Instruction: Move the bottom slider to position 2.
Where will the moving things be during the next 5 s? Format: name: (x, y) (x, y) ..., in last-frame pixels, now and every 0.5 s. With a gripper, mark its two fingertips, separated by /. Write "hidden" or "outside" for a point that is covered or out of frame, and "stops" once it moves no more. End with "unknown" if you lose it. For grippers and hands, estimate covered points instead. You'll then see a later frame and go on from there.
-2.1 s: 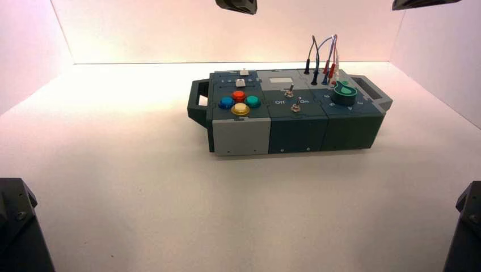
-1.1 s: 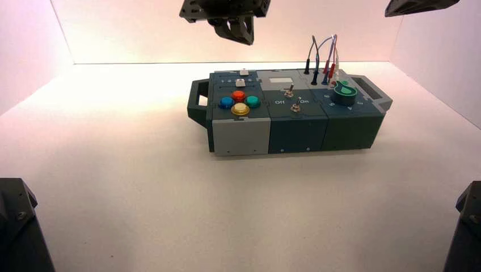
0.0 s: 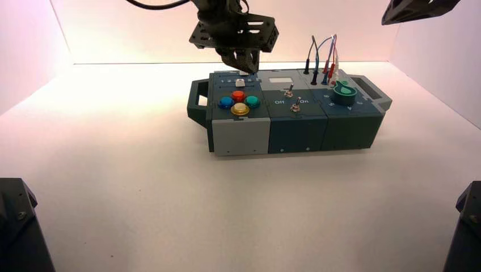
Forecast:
robot's left gripper: (258, 70)/(258, 70) (248, 74)/(248, 74) (253, 74)/(253, 74) (243, 77)/(243, 77) (241, 77)/(241, 77) (245, 67)/(245, 67) (251, 69)/(251, 69) (251, 71)/(251, 71) (250, 73)/(250, 73) (248, 77)/(248, 77) (248, 77)/(248, 77)
robot's right gripper: (398, 17)/(398, 17) (398, 16)/(398, 16) (396, 14)/(396, 14) (391, 18)/(392, 18) (384, 19)/(384, 19) (389, 13)/(389, 13) (392, 12)/(392, 12) (392, 13)/(392, 13) (392, 9)/(392, 9) stops

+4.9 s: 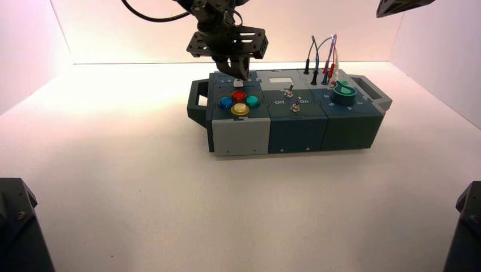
robot's left gripper: (248, 77)/(248, 77) (246, 78)/(246, 79) (242, 79)/(242, 79) (241, 79)/(241, 79) (240, 79)/(241, 79) (241, 79)/(241, 79) (240, 78)/(240, 78) (242, 73)/(242, 73) (248, 57)/(249, 57) (226, 17)/(226, 17) (203, 18)/(203, 18)
robot's right gripper: (392, 9)/(392, 9) (392, 9)/(392, 9) (392, 7)/(392, 7) (392, 7)/(392, 7) (392, 7)/(392, 7) (391, 8)/(392, 8) (391, 8)/(392, 8) (391, 6)/(391, 6) outside outside (399, 0)/(399, 0)

